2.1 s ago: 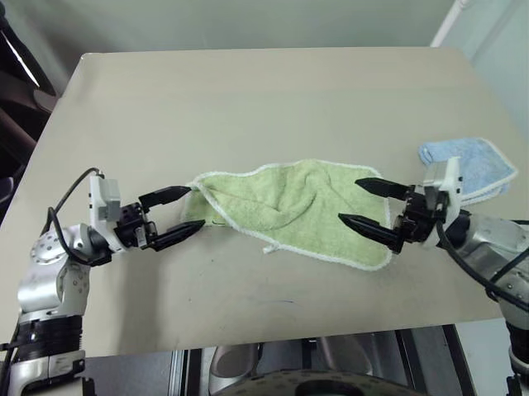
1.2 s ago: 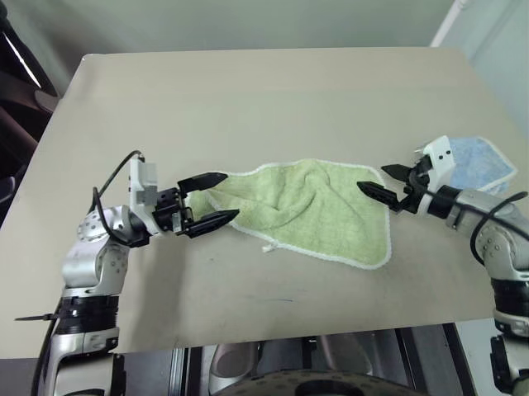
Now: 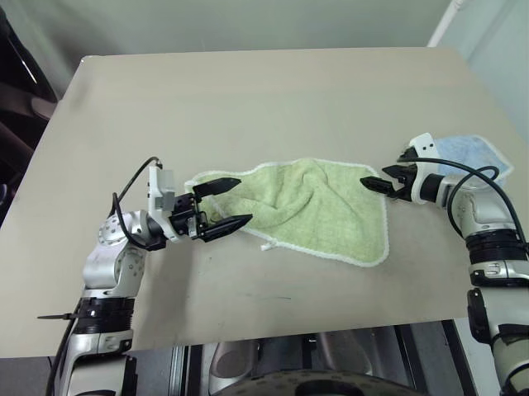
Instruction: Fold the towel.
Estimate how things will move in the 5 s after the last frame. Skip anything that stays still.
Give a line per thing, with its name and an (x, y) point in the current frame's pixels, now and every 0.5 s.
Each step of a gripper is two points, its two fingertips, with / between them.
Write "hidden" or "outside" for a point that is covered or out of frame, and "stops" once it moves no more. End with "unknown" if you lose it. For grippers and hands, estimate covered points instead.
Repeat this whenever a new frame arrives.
green towel: (298, 210) (297, 210) (296, 209) (295, 209) (302, 194) (313, 161) (322, 137) (330, 128) (339, 120) (342, 118) (337, 117)
left gripper: (241, 181)/(253, 216) (241, 181)/(253, 217) (241, 182)/(253, 218) (241, 183)/(253, 219) (238, 170)/(253, 204) (220, 137)/(242, 165) (205, 125)/(230, 145) (221, 141)/(240, 160) (236, 158)/(250, 174) (236, 171)/(244, 178) (222, 144)/(226, 147)
right gripper: (382, 169)/(360, 180) (373, 173)/(356, 181) (362, 178)/(352, 183) (350, 183)/(347, 185) (363, 146)/(359, 148) (380, 79)/(374, 83) (402, 34)/(396, 37) (419, 17)/(413, 19) (436, 0)/(431, 0) (454, 0)/(449, 0) (455, 14)/(450, 15)

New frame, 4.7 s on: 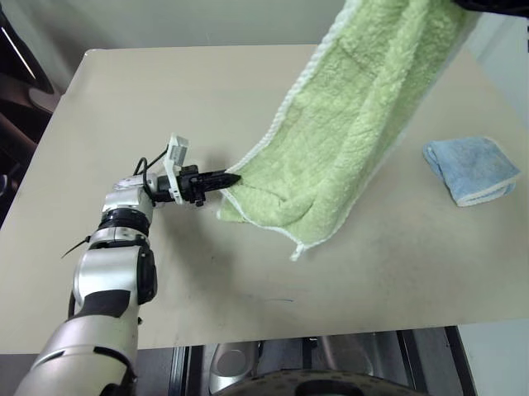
green towel: (341, 119) (335, 115) (326, 102) (308, 131) (293, 159) (287, 194) (283, 218) (288, 218) (296, 212) stops
left gripper: (237, 175)/(241, 177) (212, 124)/(216, 127) (190, 68)/(193, 71) (166, 108)/(170, 111) (150, 150)/(154, 153) (150, 216)/(154, 219) (152, 248)/(155, 251) (168, 221)/(171, 223) (193, 191)/(196, 193) (194, 183)/(198, 187) (194, 177)/(200, 189)
right gripper: (456, 0)/(451, 0) (455, 24)/(449, 26) (455, 21)/(450, 25) (433, 91)/(429, 93) (418, 156)/(414, 158) (413, 199)/(408, 201) (412, 229)/(408, 232) (419, 226)/(415, 228) (419, 207)/(415, 209) (411, 200)/(405, 203) (410, 195)/(397, 205)

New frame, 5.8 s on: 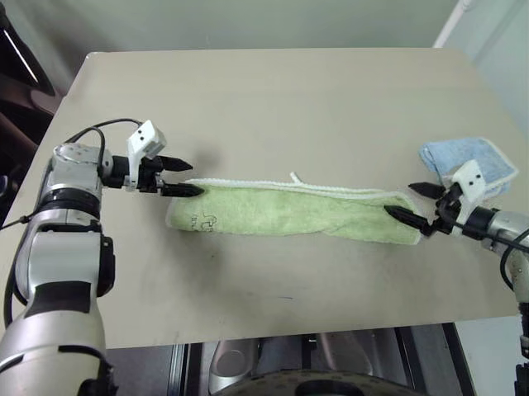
green towel: (295, 211) (298, 213) (298, 215) (298, 215) (298, 215) (300, 215) (310, 215) (339, 214) (308, 217) (295, 217) (285, 218)
left gripper: (193, 167)/(204, 191) (203, 132)/(218, 160) (258, 174)/(258, 212) (281, 204)/(278, 246) (286, 209)/(283, 250) (287, 202)/(287, 244) (289, 197)/(290, 238) (288, 193)/(290, 233) (289, 184)/(293, 224) (290, 183)/(294, 222) (292, 182)/(296, 219)
right gripper: (408, 186)/(384, 207) (408, 194)/(406, 189) (385, 238)/(385, 224) (386, 257)/(383, 236) (404, 242)/(401, 215) (421, 232)/(415, 216) (426, 219)/(423, 215) (459, 199)/(456, 195) (381, 200)/(378, 198) (334, 215)/(331, 213) (302, 223)/(299, 222)

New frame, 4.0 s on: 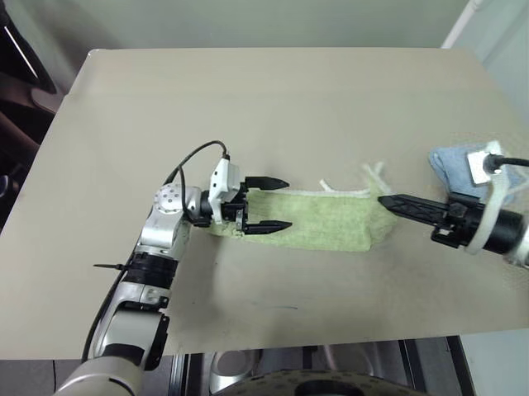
green towel: (308, 217) (295, 217) (285, 218) (285, 218) (285, 218) (284, 218) (282, 219) (280, 219) (283, 221) (279, 218) (275, 217)
left gripper: (289, 184)/(293, 224) (290, 183)/(294, 222) (292, 182)/(296, 219) (300, 182)/(303, 208) (309, 181)/(311, 196) (305, 198)/(306, 206) (296, 196)/(298, 207) (288, 194)/(289, 208) (243, 180)/(248, 207) (204, 213)/(210, 224) (192, 231)/(197, 226)
right gripper: (381, 200)/(378, 198) (334, 215)/(331, 213) (302, 223)/(299, 222) (329, 207)/(326, 208) (356, 191)/(354, 194) (349, 198)/(345, 200) (341, 203)/(337, 204) (332, 207)/(329, 209) (326, 188)/(316, 205) (321, 184)/(305, 211) (318, 182)/(301, 209)

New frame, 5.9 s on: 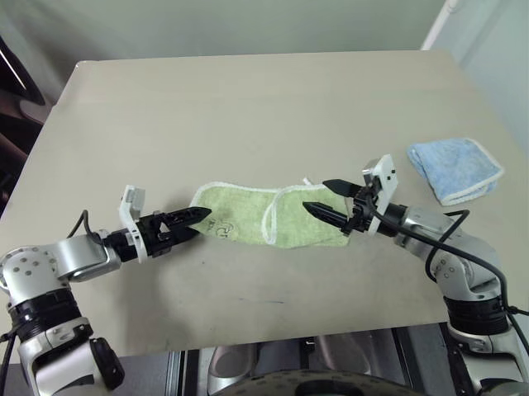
green towel: (272, 215) (272, 216) (294, 210) (313, 211) (320, 219) stops
left gripper: (201, 232)/(212, 211) (201, 220)/(206, 216) (234, 186)/(237, 185) (308, 208)/(312, 207) (338, 229)/(341, 229) (342, 239)/(346, 238) (311, 177)/(315, 193) (311, 206)/(312, 209) (319, 228)/(321, 234) (297, 214)/(303, 226) (266, 212)/(278, 219)
right gripper: (322, 182)/(303, 203) (325, 181)/(305, 202) (336, 179)/(316, 203) (375, 166)/(349, 187) (393, 166)/(363, 186) (395, 164)/(365, 185) (361, 179)/(347, 192) (332, 203)/(329, 205) (330, 221)/(326, 222) (341, 207)/(338, 209) (353, 196)/(350, 198)

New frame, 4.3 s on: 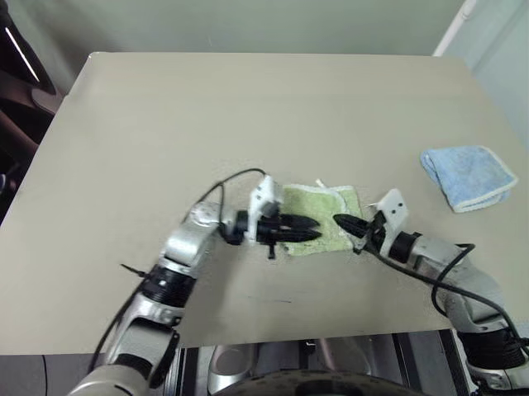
green towel: (321, 220) (320, 221) (320, 221) (334, 225) (347, 229) (361, 232) (368, 233) (370, 233) (303, 156) (269, 125) (209, 103)
left gripper: (320, 224)/(322, 234) (262, 199)/(274, 215) (272, 231)/(283, 225) (293, 235)/(306, 226) (314, 238)/(329, 227) (336, 240)/(346, 235) (349, 241)/(354, 239) (352, 240)/(357, 240) (304, 172)/(309, 170) (270, 125)/(274, 123) (193, 94)/(196, 90)
right gripper: (336, 215)/(332, 217) (350, 196)/(346, 197) (359, 196)/(355, 198) (367, 196)/(355, 210) (375, 195)/(354, 223) (385, 195)/(362, 223) (393, 195)/(368, 222) (395, 194)/(369, 221) (395, 185)/(369, 212) (391, 181)/(366, 208) (381, 179)/(358, 206)

